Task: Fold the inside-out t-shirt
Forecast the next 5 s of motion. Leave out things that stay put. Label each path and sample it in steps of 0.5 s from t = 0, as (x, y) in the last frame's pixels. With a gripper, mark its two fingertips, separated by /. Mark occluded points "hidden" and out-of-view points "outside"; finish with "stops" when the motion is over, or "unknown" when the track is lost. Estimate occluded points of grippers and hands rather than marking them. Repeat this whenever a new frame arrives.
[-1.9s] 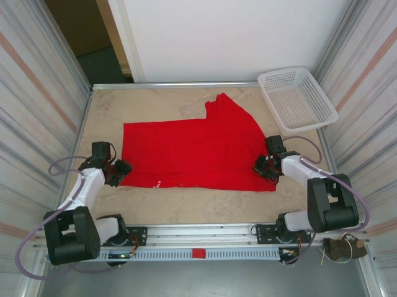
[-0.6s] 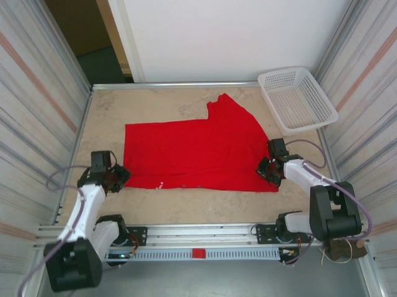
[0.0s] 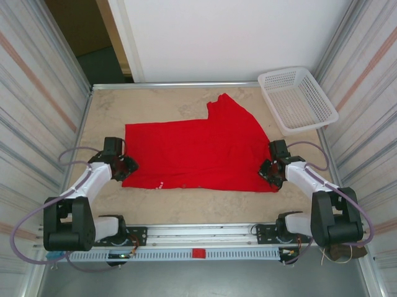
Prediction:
robot's left gripper: (129, 172)/(135, 167) (130, 174)/(132, 172) (129, 167)/(131, 165) (128, 169)/(133, 165) (130, 170)/(130, 170) (128, 162)/(128, 162) (129, 146)/(134, 143) (123, 170)/(132, 163) (127, 183)/(133, 177) (121, 162)/(131, 154) (122, 131)/(134, 124)
robot's right gripper: (262, 175)/(264, 177) (263, 175)/(265, 176) (263, 175)/(265, 176) (263, 175)/(265, 176) (264, 175)/(266, 176) (264, 175)/(266, 176) (265, 175)/(267, 176) (265, 175)/(267, 177) (271, 180)/(273, 181) (265, 152)/(271, 157) (228, 94)/(242, 99)

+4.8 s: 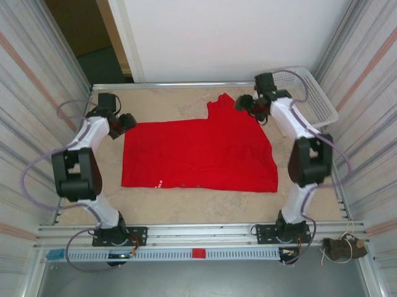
robot's left gripper: (121, 132)/(133, 125) (123, 131)/(136, 124) (126, 130)/(138, 122) (122, 128)/(134, 120) (123, 125)/(134, 118) (134, 121)/(134, 121) (131, 119)/(131, 118) (124, 125)/(130, 121) (127, 124)/(136, 121) (132, 123)/(132, 123) (126, 121)/(126, 121)
robot's right gripper: (238, 108)/(252, 114) (227, 94)/(239, 99) (224, 95)/(234, 99) (224, 102)/(224, 102) (231, 97)/(231, 97) (230, 96)/(230, 96) (236, 88)/(236, 88) (240, 108)/(240, 108) (237, 105)/(237, 105) (237, 104)/(237, 104) (240, 107)/(240, 107)

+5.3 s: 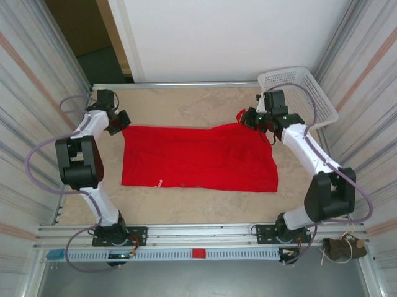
robot's left gripper: (126, 126)/(126, 126) (128, 133)/(128, 133) (126, 146)/(126, 146) (120, 150)/(130, 141) (126, 135)/(137, 128) (136, 140)/(147, 133) (136, 138)/(147, 131) (136, 137)/(147, 130) (136, 136)/(147, 129) (134, 136)/(145, 128) (138, 132)/(149, 125)
robot's right gripper: (242, 119)/(242, 119) (240, 139)/(240, 139) (238, 158)/(248, 161) (237, 152)/(249, 155) (231, 152)/(243, 154) (230, 154)/(230, 154) (217, 163)/(217, 163) (233, 155)/(248, 158) (237, 163)/(237, 163) (239, 175)/(250, 178) (226, 155)/(233, 157)

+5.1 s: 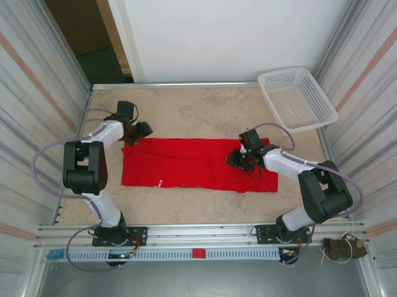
red t-shirt: (198, 163) (200, 165) (200, 166) (200, 166) (200, 165) (199, 165) (217, 164) (218, 162) (207, 162) (194, 160) (182, 158)
robot's left gripper: (138, 140)/(149, 133) (145, 128)/(157, 123) (204, 146)/(216, 144) (217, 157)/(229, 155) (217, 160)/(229, 158) (218, 160)/(229, 158) (184, 137)/(196, 133) (170, 141)/(182, 137) (152, 133)/(163, 126) (142, 133)/(151, 125) (148, 146)/(157, 138)
robot's right gripper: (228, 162)/(234, 164) (258, 144)/(271, 154) (266, 151)/(279, 164) (257, 152)/(268, 163) (252, 154)/(261, 163) (252, 161)/(252, 161) (270, 153)/(270, 153) (265, 143)/(265, 143) (228, 144)/(228, 144) (193, 137)/(193, 137) (191, 136)/(191, 136)

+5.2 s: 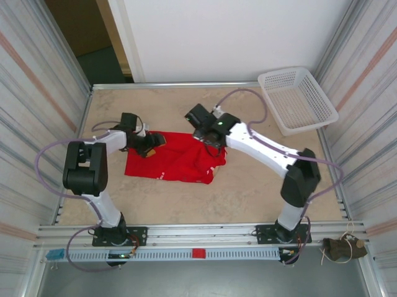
red t-shirt: (177, 157) (215, 155) (215, 157) (204, 158) (199, 160) (195, 158) stops
robot's left gripper: (156, 151)/(165, 144) (188, 158)/(199, 153) (171, 147)/(181, 140) (172, 153)/(182, 146) (173, 152)/(183, 146) (160, 143)/(169, 135) (177, 134)/(187, 128) (198, 158)/(209, 151) (167, 171)/(181, 163) (180, 158)/(195, 157) (182, 161)/(182, 161)
robot's right gripper: (207, 134)/(207, 134) (259, 126)/(259, 126) (249, 129)/(249, 129) (213, 133)/(213, 133) (184, 145)/(184, 145) (163, 139)/(182, 141) (217, 129)/(233, 135) (217, 141)/(224, 144) (221, 144)/(222, 144) stops

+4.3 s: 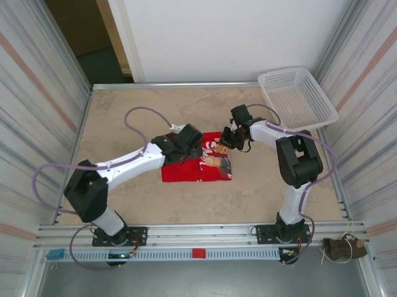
red t-shirt: (196, 157) (196, 157) (196, 157) (200, 158) (208, 157) (212, 156) stops
robot's left gripper: (181, 152)/(197, 149) (186, 159)/(186, 159) (160, 179)/(168, 176) (183, 169)/(194, 164) (188, 144)/(198, 139) (185, 124)/(196, 121) (187, 125)/(198, 124) (183, 139)/(194, 137) (190, 166)/(201, 165) (191, 166)/(202, 165) (191, 169)/(202, 168)
robot's right gripper: (221, 144)/(222, 144) (221, 144)/(222, 145) (222, 146)/(222, 146) (224, 147)/(225, 148) (234, 174)/(235, 175) (245, 148)/(255, 155) (235, 139)/(242, 144) (234, 139)/(234, 139) (237, 125)/(239, 126) (231, 139)/(236, 142) (237, 124)/(237, 124)

